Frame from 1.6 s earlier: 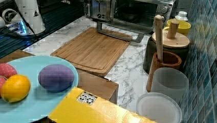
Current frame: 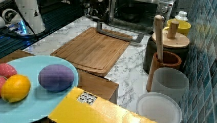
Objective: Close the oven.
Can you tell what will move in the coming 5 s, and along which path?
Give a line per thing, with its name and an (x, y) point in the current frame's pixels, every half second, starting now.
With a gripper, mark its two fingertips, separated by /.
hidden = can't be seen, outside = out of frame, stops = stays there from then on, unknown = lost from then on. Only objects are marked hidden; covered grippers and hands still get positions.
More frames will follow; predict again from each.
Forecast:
glass oven door with metal handle: (124, 29) (124, 29) (124, 29) (124, 29) (124, 29) (125, 29) (125, 29) (125, 27) (127, 21) (129, 17) (132, 14)
robot gripper: (102, 20)/(105, 21) (108, 29)/(110, 29) (108, 34)/(111, 34) (109, 34)/(111, 35) (114, 34)/(116, 34) (116, 33)/(118, 34) (117, 33)/(119, 33) (117, 30)/(120, 30) (118, 23)/(120, 24) outside outside

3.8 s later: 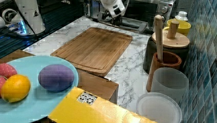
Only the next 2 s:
glass oven door with metal handle: (126, 22) (128, 19) (131, 15) (133, 12) (134, 11)

